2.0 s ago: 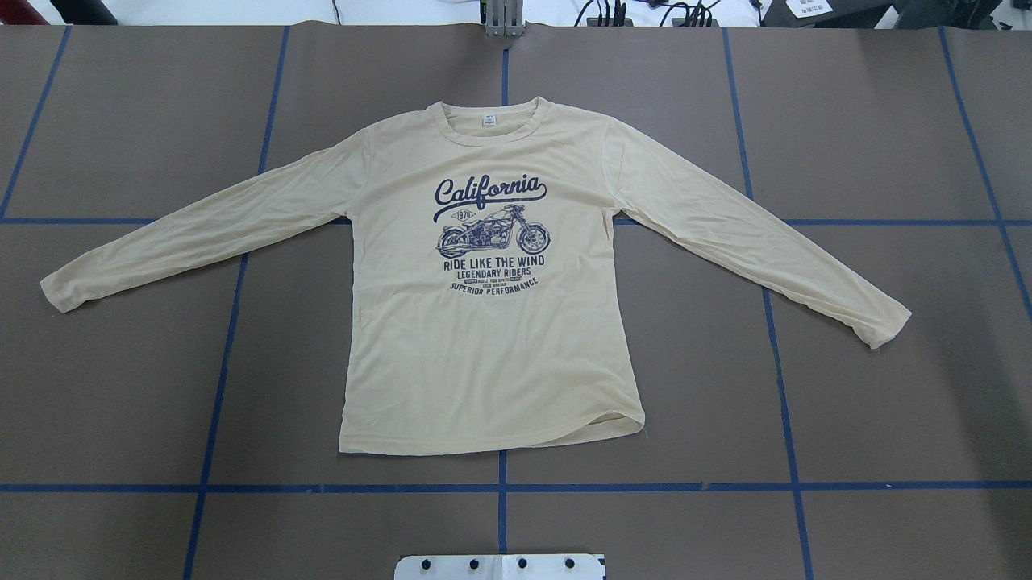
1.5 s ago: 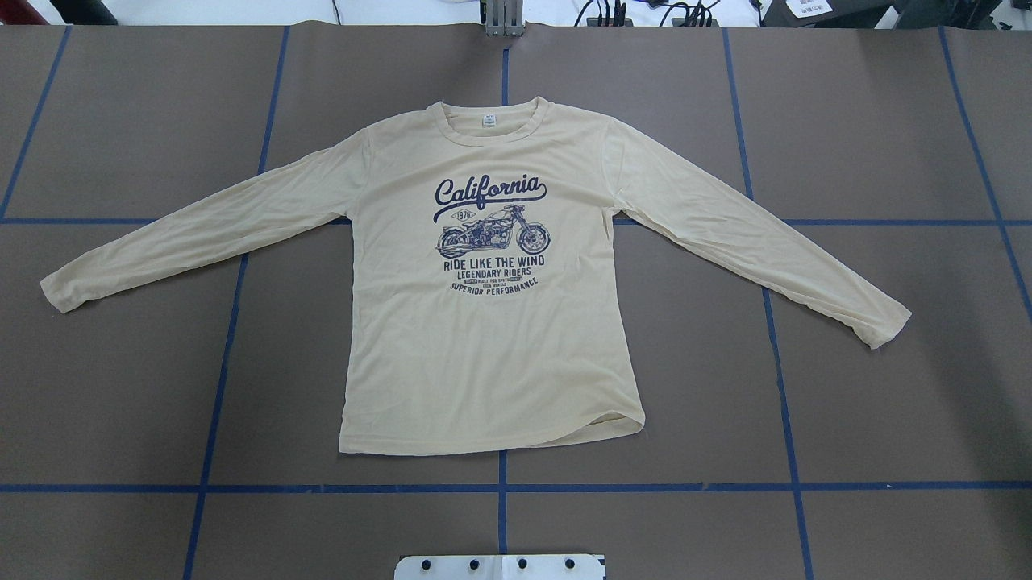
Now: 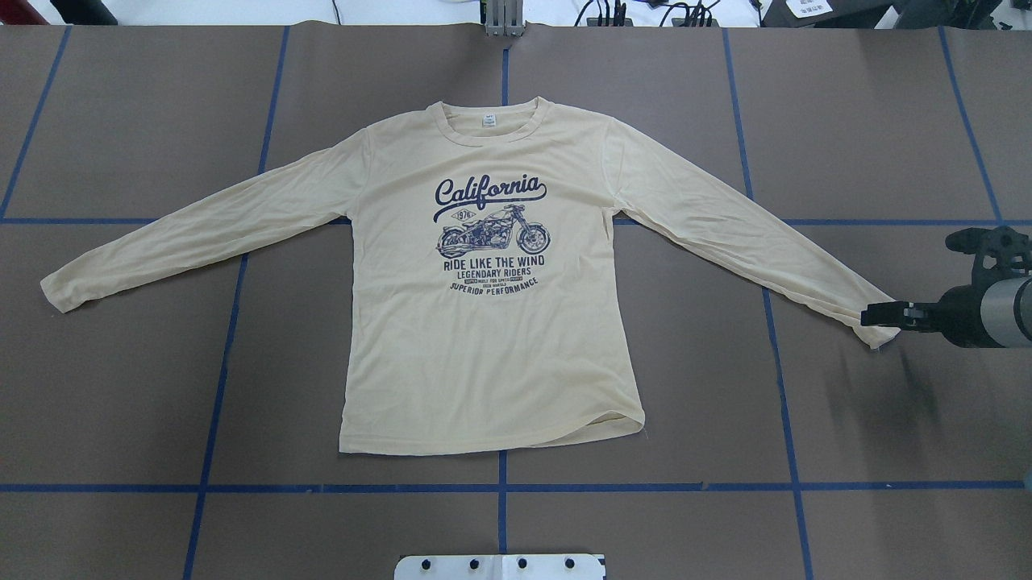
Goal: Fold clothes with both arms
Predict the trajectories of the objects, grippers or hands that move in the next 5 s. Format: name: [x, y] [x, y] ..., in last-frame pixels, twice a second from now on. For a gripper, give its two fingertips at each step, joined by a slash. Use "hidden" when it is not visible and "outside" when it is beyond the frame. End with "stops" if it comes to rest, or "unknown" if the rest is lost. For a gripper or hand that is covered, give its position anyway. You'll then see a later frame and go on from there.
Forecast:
cream long-sleeve shirt: [484, 269] [484, 269] [484, 269] [484, 269] [484, 269] [482, 268] [475, 267] [467, 266] [457, 267] [451, 271] [449, 273]
robot's right gripper: [864, 319]/[918, 325] [857, 326]/[901, 329] [856, 338]/[891, 339] [866, 344]/[888, 344] [879, 343]/[880, 343] [887, 298]/[888, 298] [825, 199]/[826, 200] [703, 129]/[704, 129] [547, 117]/[548, 117] [400, 129]/[401, 129] [347, 146]/[348, 146]

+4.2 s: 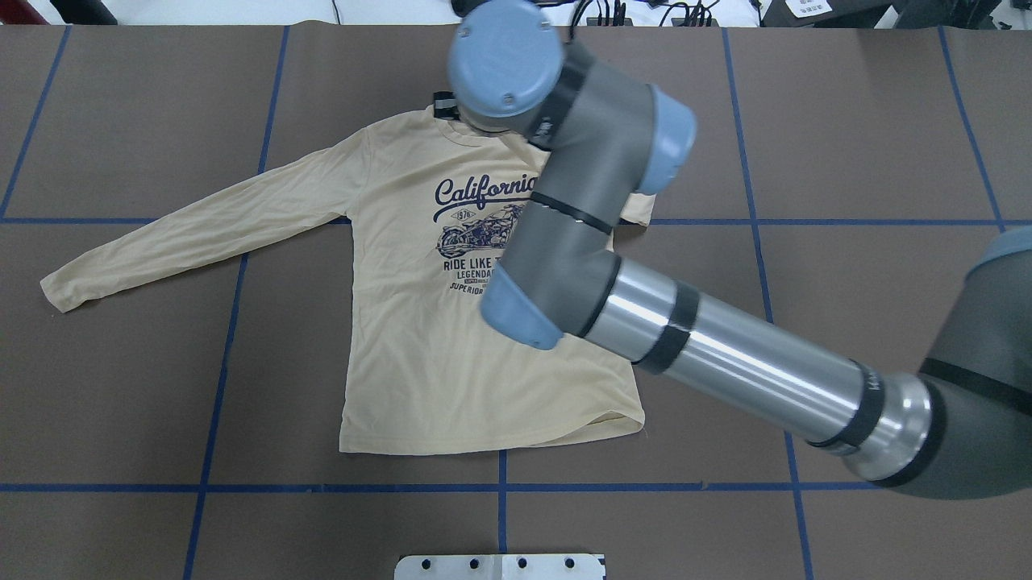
robot's left gripper: outside outside outside outside outside outside outside outside/[2, 256] outside/[40, 264] [9, 265]/[56, 269] [33, 271]/[74, 276]
robot's right gripper: [471, 118]/[472, 118] [371, 140]/[371, 140] [334, 149]/[343, 150] [281, 141]/[337, 144] [318, 132]/[386, 136] [475, 133]/[544, 131] [698, 155]/[769, 136] [887, 189]/[954, 164] [985, 225]/outside stops

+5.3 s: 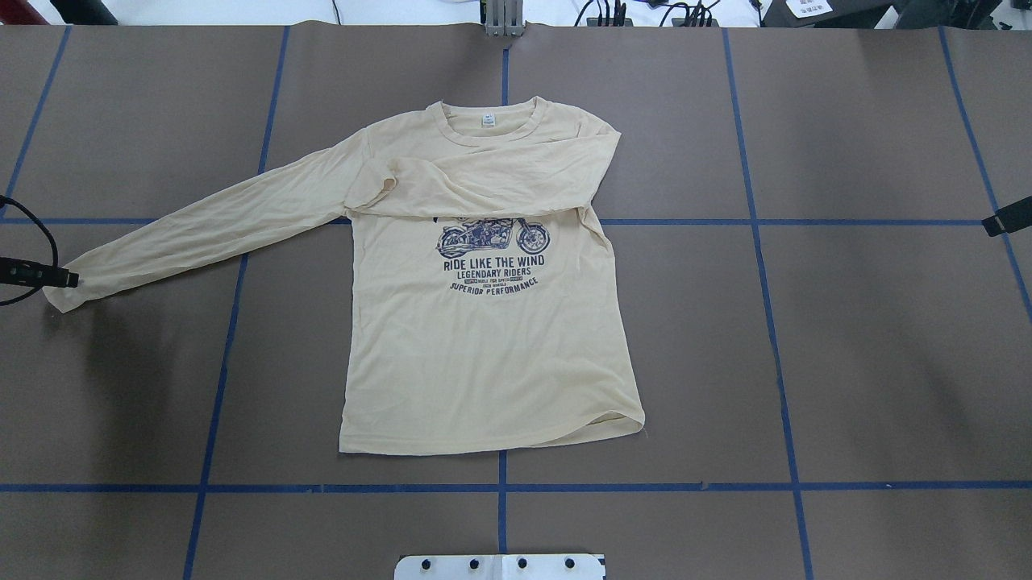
cream long-sleeve shirt: [448, 274] [448, 274] [449, 274] [450, 274] [458, 274] [468, 275] [477, 276] stops
robot's left gripper: [45, 276]/[78, 280] [50, 280]/[76, 284] [55, 283]/[66, 285] [83, 280]/[84, 280] [151, 227]/[152, 228] [249, 151]/[250, 152] [391, 97]/[393, 97] [530, 132]/[531, 131] [558, 166]/[569, 161] [571, 171]/[617, 141] [530, 200]/[591, 179]
robot's right gripper: [990, 229]/outside [990, 228]/outside [990, 227]/outside [990, 226]/outside [990, 226]/outside [989, 225]/outside [989, 225]/outside [989, 226]/outside [989, 226]/outside [987, 224]/outside [925, 225]/[989, 214]

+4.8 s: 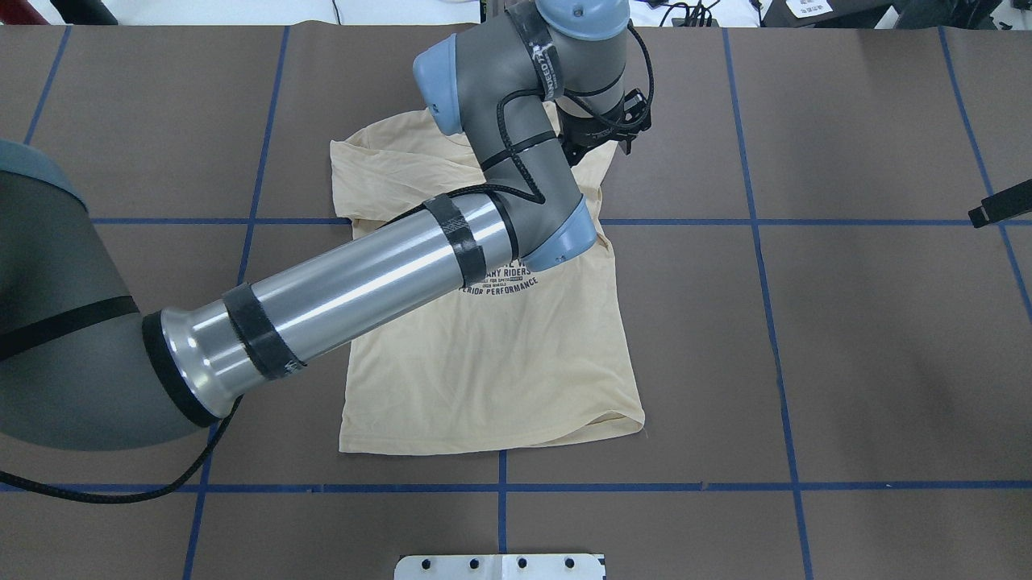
robot's left gripper: [563, 181]/[620, 153] [470, 232]/[534, 216] [391, 337]/[455, 330] [341, 407]/[402, 406] [333, 431]/[387, 429] [342, 438]/[379, 435] [351, 440]/[374, 439] [361, 439]/[363, 439] stops
robot's right gripper: [971, 220]/outside [858, 255]/[921, 250] [734, 361]/[800, 362] [684, 428]/[751, 429] [651, 428]/[721, 429] [648, 428]/[718, 429] [648, 429]/[718, 429] [651, 432]/[719, 432] [632, 432]/[697, 432] [612, 419]/[666, 422] [612, 411]/[653, 420]

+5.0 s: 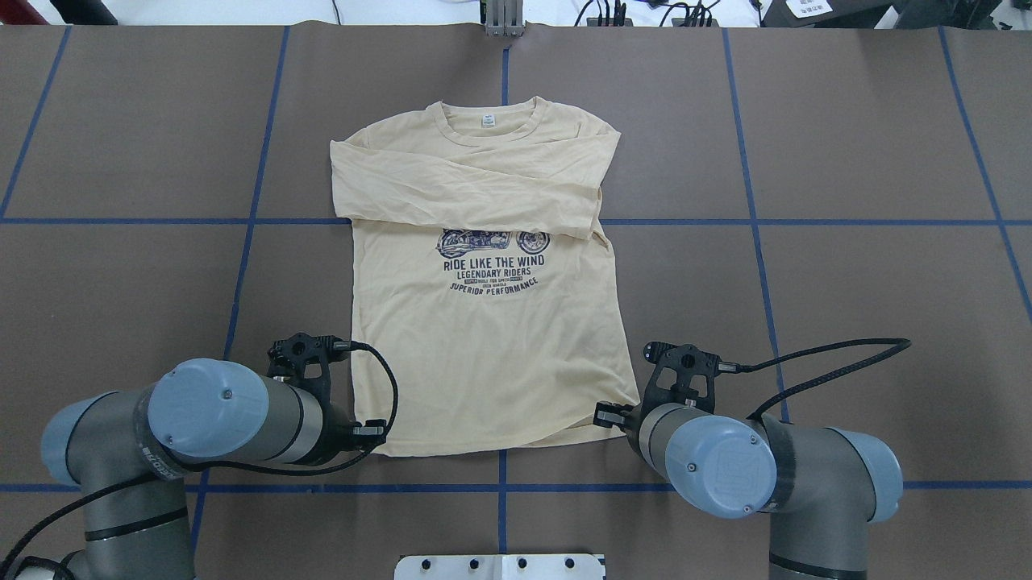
cream long-sleeve shirt: [484, 279] [484, 279] [484, 279] [484, 279] [485, 288] [486, 309] [488, 329] [488, 344] [486, 353] [485, 354] [483, 340]
robot's left gripper: [366, 440]/[368, 440] [366, 441]/[368, 441] [366, 441]/[368, 440] [367, 440]/[369, 440] [367, 440]/[369, 440] [369, 440]/[371, 440] [375, 468]/[377, 468] [339, 543]/[341, 543] [318, 545]/[320, 545] [346, 398]/[348, 398] [325, 308]/[327, 307]
robot's right gripper: [613, 411]/[651, 419] [611, 405]/[642, 414] [613, 400]/[644, 409] [615, 400]/[651, 410] [616, 405]/[647, 414] [627, 416]/[629, 416] [646, 418]/[648, 419] [679, 522]/[681, 523] [680, 513]/[682, 513] [627, 365]/[629, 365] [613, 283]/[615, 284]

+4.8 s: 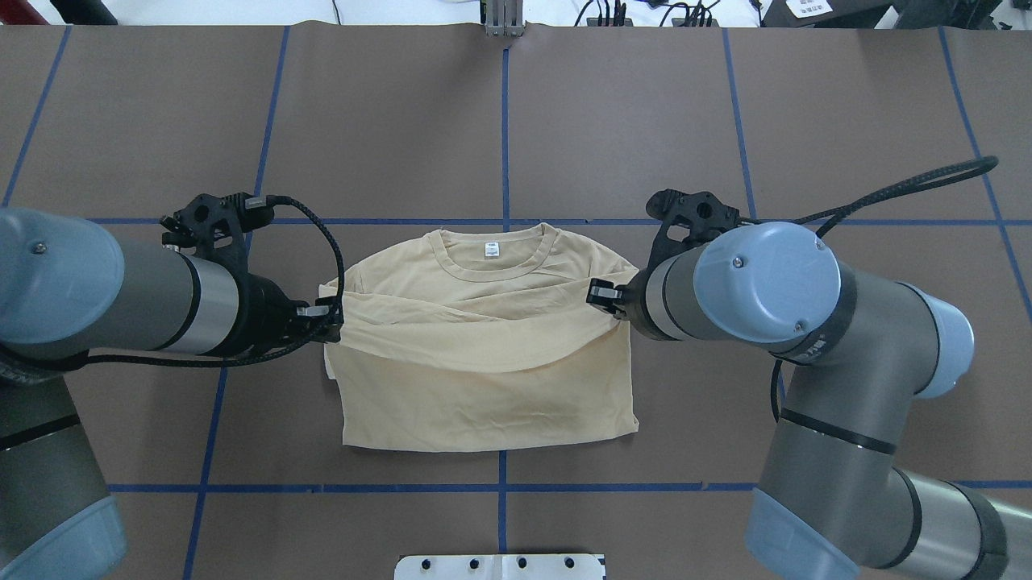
robot's left gripper: [336, 338]/[337, 337] [328, 289]/[330, 289] [343, 284]/[345, 284] [335, 283]/[358, 281] [305, 307]/[366, 304] [325, 394]/[386, 392] [338, 419]/[386, 417] [341, 424]/[382, 423] [344, 427]/[379, 426] [359, 427]/[368, 426] [349, 414]/[351, 414]
robot's right gripper: [619, 314]/[621, 315] [606, 270]/[607, 271] [605, 271]/[606, 271] [599, 253]/[626, 260] [615, 220]/[675, 231] [639, 211]/[698, 219] stops

